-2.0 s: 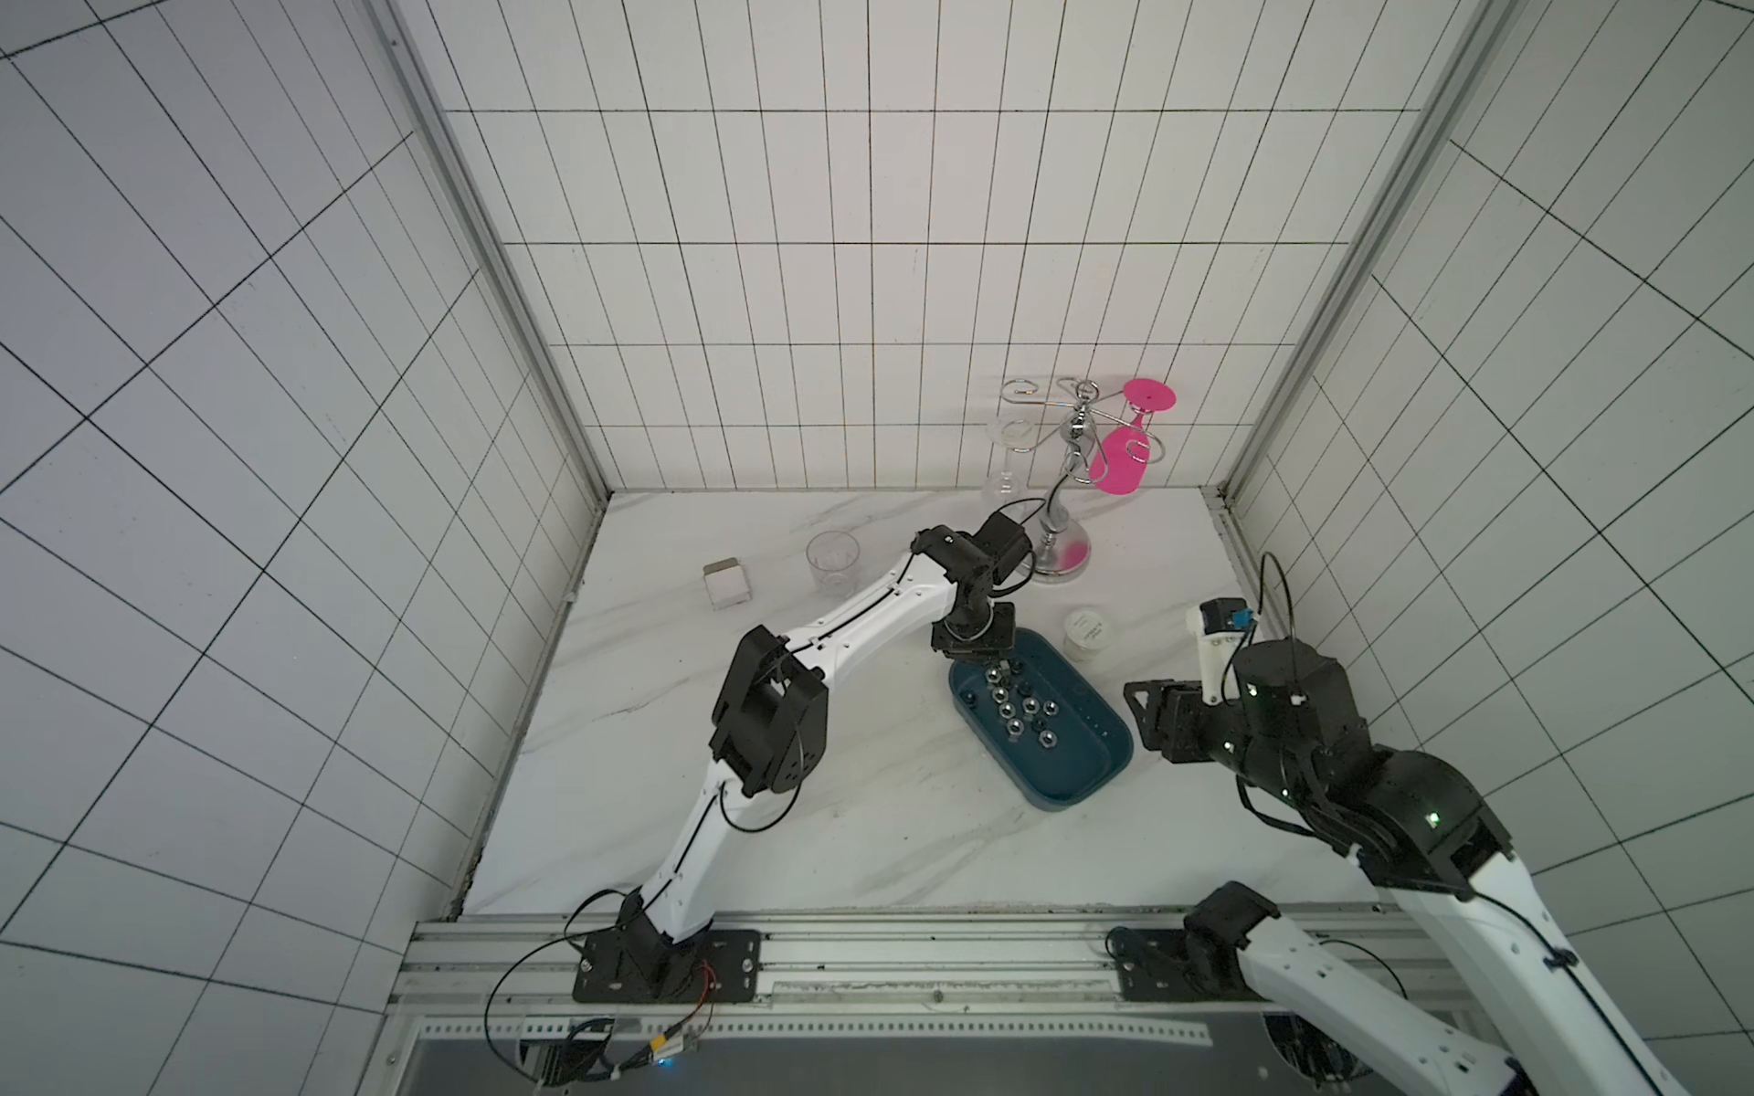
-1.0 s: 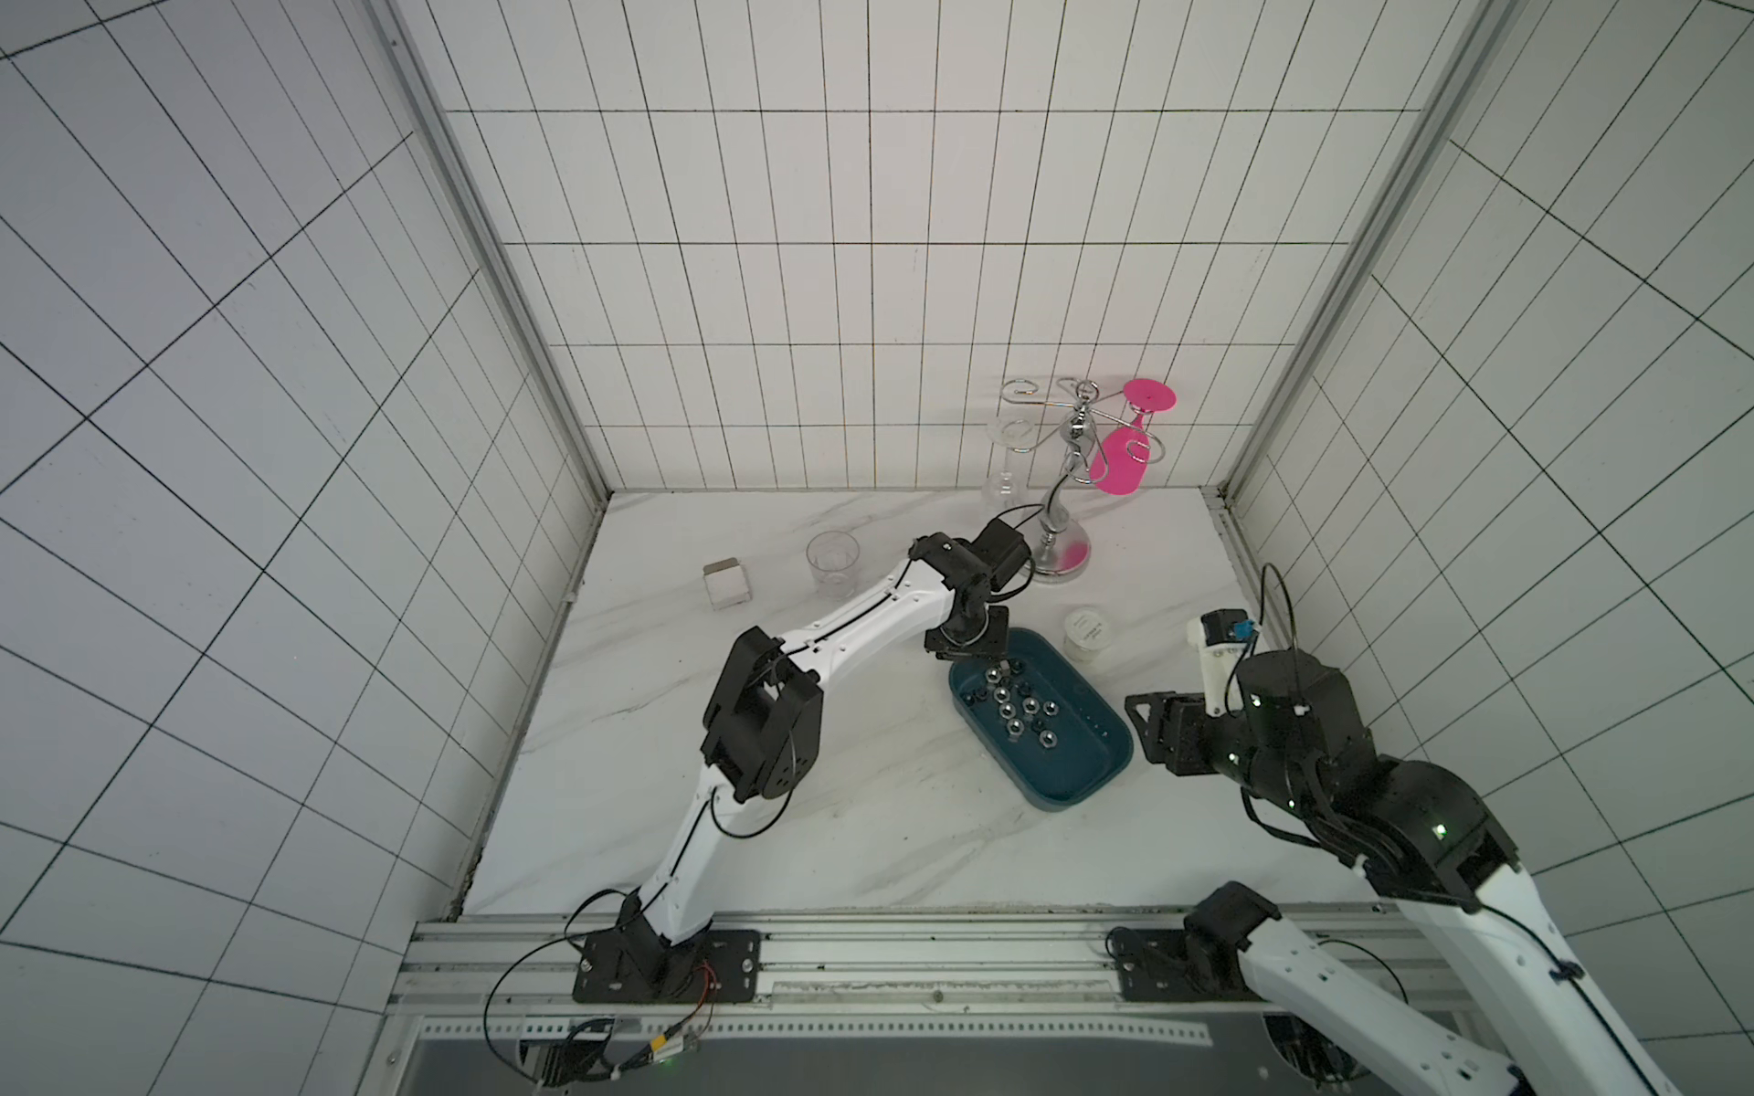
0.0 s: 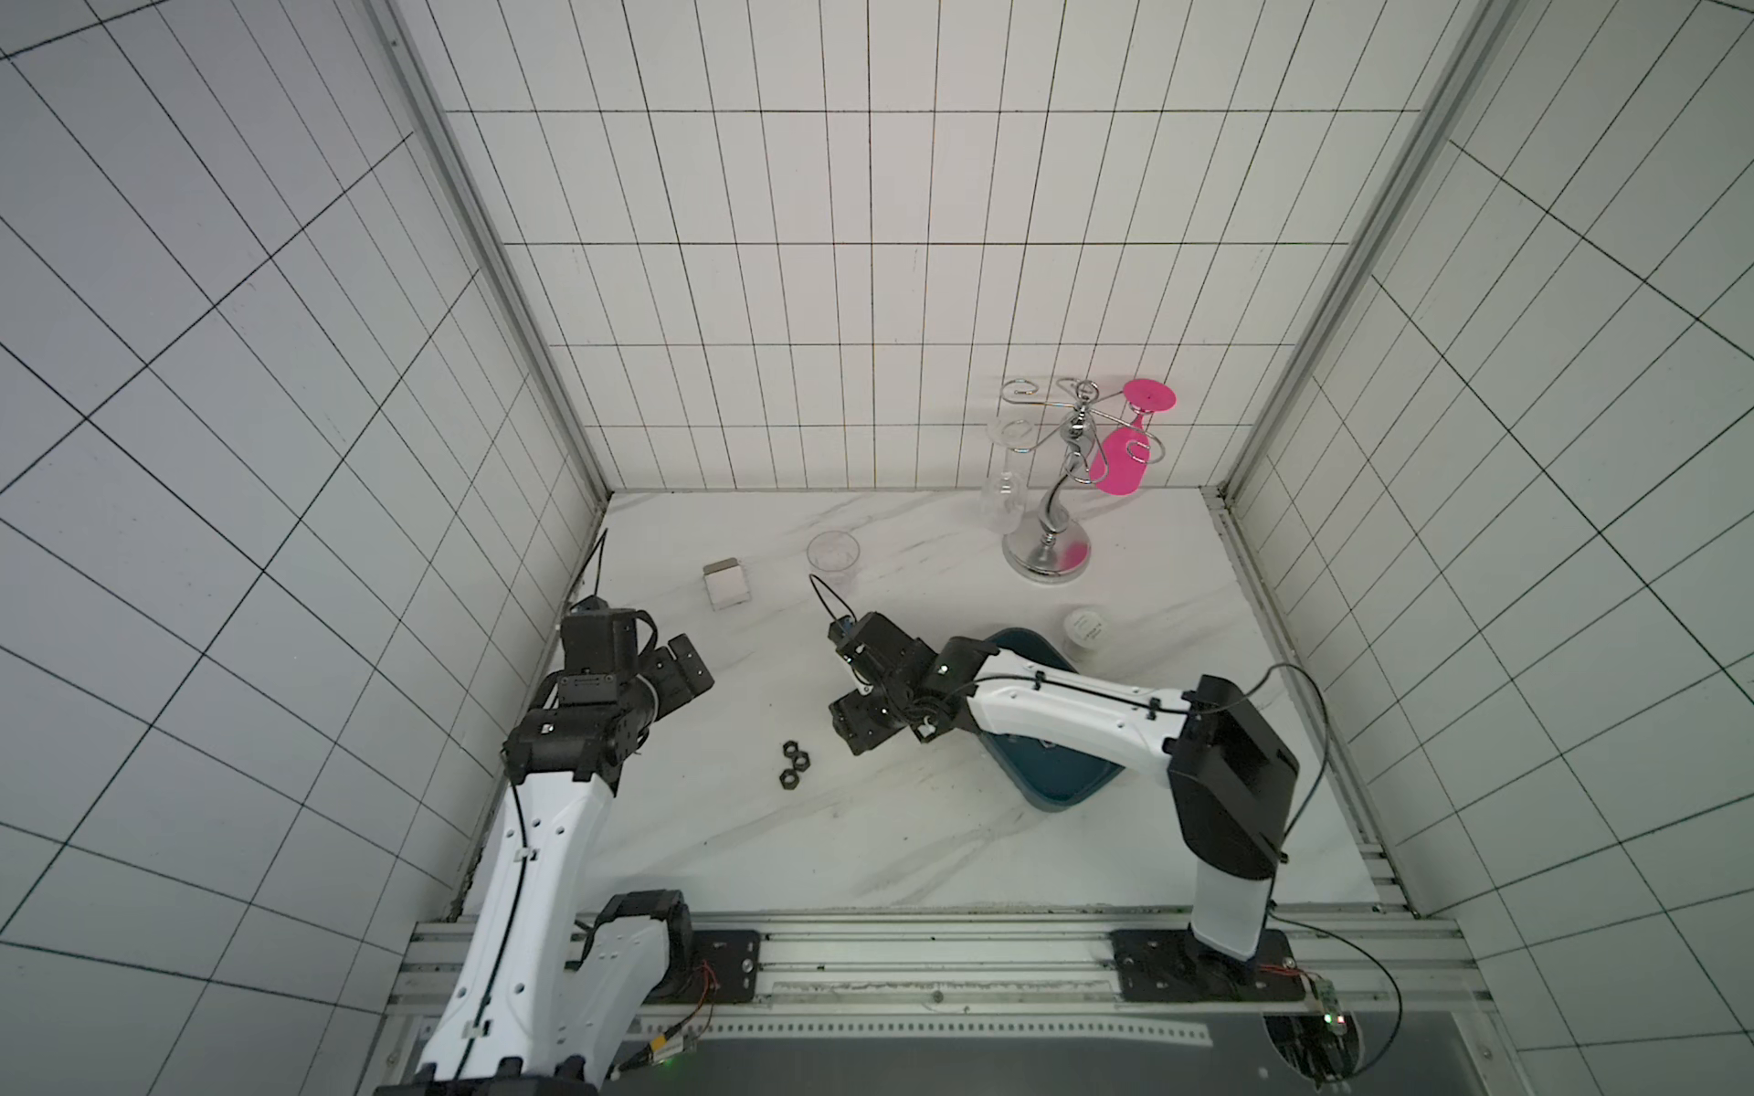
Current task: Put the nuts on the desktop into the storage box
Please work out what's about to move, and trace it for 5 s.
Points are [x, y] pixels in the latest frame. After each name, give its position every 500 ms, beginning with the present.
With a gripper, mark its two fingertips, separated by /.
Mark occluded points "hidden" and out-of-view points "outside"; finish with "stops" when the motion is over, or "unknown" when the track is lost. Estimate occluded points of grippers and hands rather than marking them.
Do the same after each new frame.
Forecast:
left gripper: [691, 649]/[702, 671] [685, 649]/[695, 671] [680, 649]/[691, 671] [680, 649]/[691, 671] [682, 646]/[693, 668] [693, 630]/[704, 652] [705, 615]/[716, 637] [707, 610]/[718, 632] [701, 620]/[712, 642] [694, 631]/[705, 653] [687, 638]/[698, 660]
right gripper: [852, 737]/[839, 718] [817, 754]/[804, 735] [790, 766]/[777, 748] [796, 757]/[785, 746] [848, 734]/[839, 723] [1015, 682]/[1011, 669] [1071, 726]/[1067, 709] [1029, 732]/[1022, 711] [917, 742]/[905, 722] [847, 760]/[832, 742] [818, 776]/[803, 761]

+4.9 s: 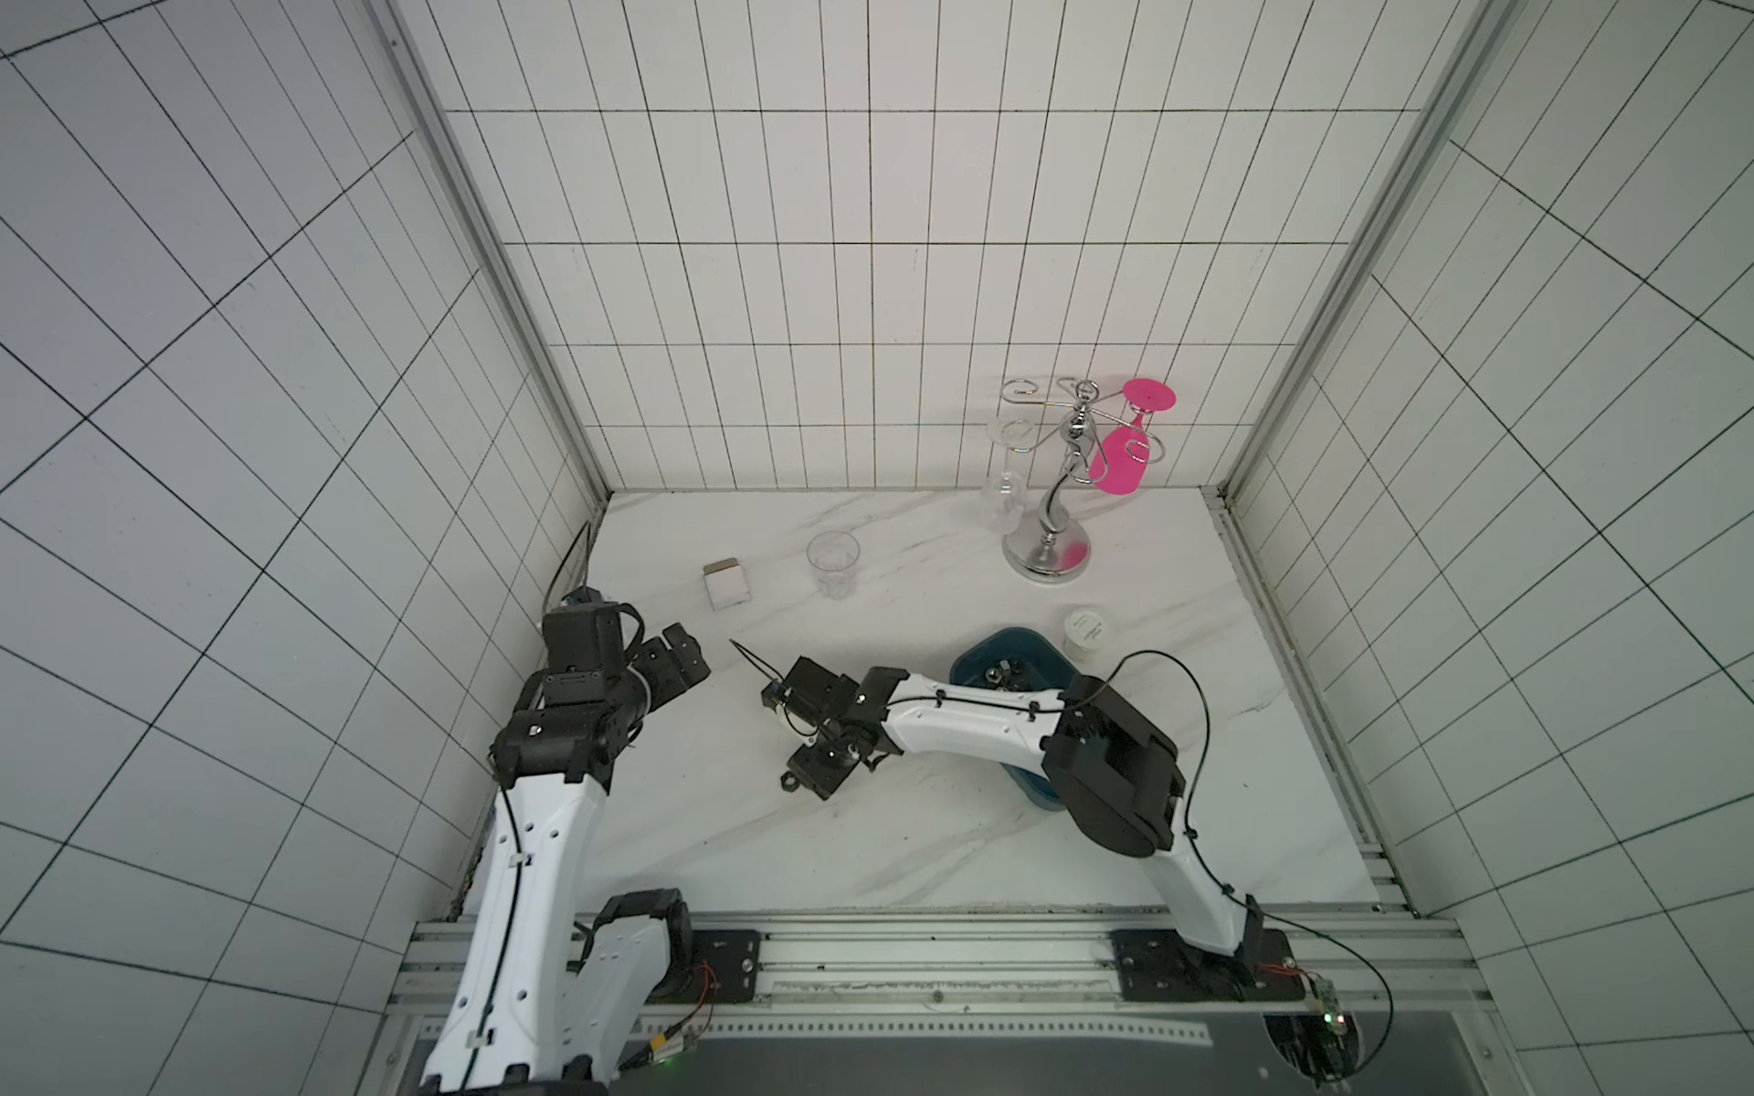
left gripper: [688, 638]/[699, 660] [686, 638]/[697, 660] [720, 632]/[731, 654] [749, 619]/[760, 641] [752, 612]/[763, 634] [729, 611]/[740, 633] [685, 624]/[696, 646] [662, 636]/[672, 658] [658, 639]/[669, 661] [658, 640]/[669, 662] [684, 638]/[693, 661]
right gripper: [817, 778]/[800, 762] [821, 770]/[809, 757] [949, 729]/[942, 716] [1059, 720]/[1054, 705] [1064, 726]/[1059, 706] [1025, 727]/[1018, 705] [902, 757]/[889, 736] [809, 791]/[792, 772] [794, 795]/[779, 778] [793, 791]/[780, 778] [846, 770]/[836, 759]

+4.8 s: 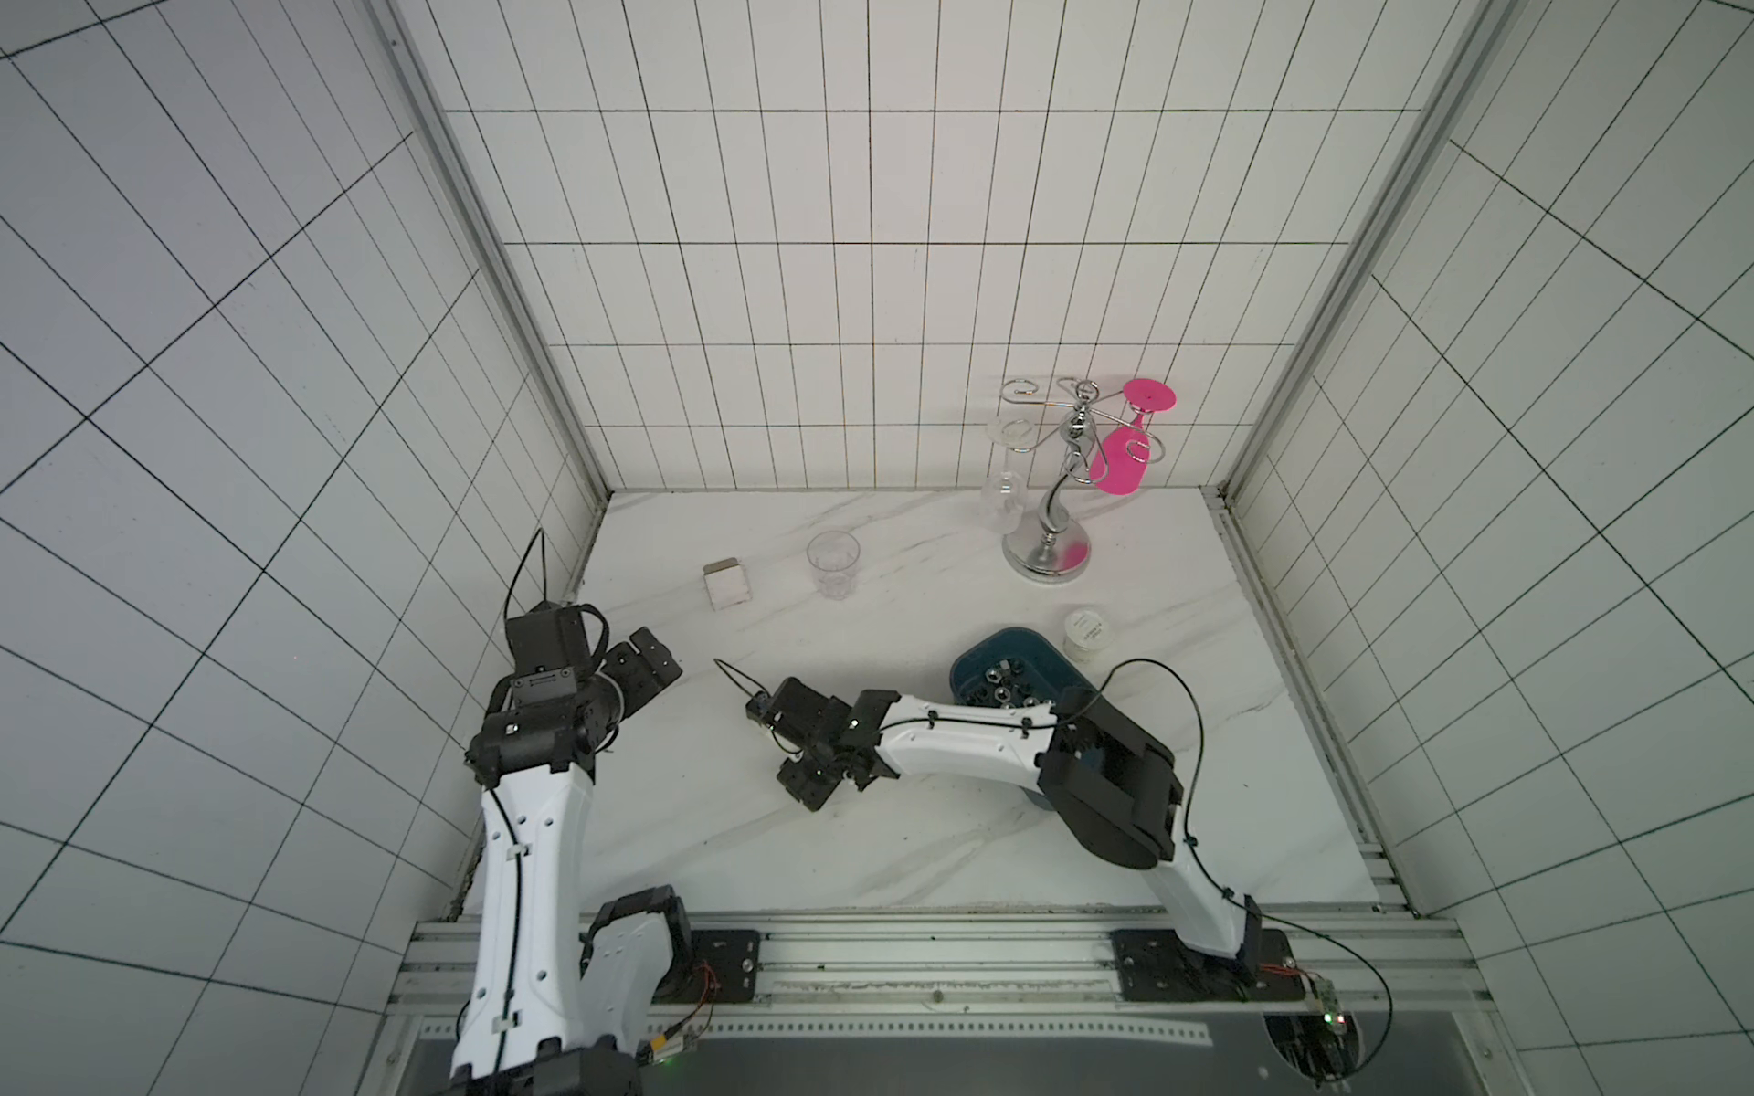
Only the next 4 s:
left gripper: [658, 641]/[669, 663] [736, 632]/[744, 656] [802, 624]/[807, 648] [792, 612]/[798, 637] [768, 599]/[776, 624] [745, 621]/[751, 644] [725, 628]/[732, 650] stops
right gripper: [803, 789]/[792, 778] [932, 732]/[926, 719] [1043, 683]/[1041, 669] [1041, 686]/[1036, 669] [1049, 660]/[1044, 636] [1090, 628]/[1091, 603] [1138, 642]/[1143, 619] [1143, 667]/[1149, 645] [1143, 667]/[1148, 645]

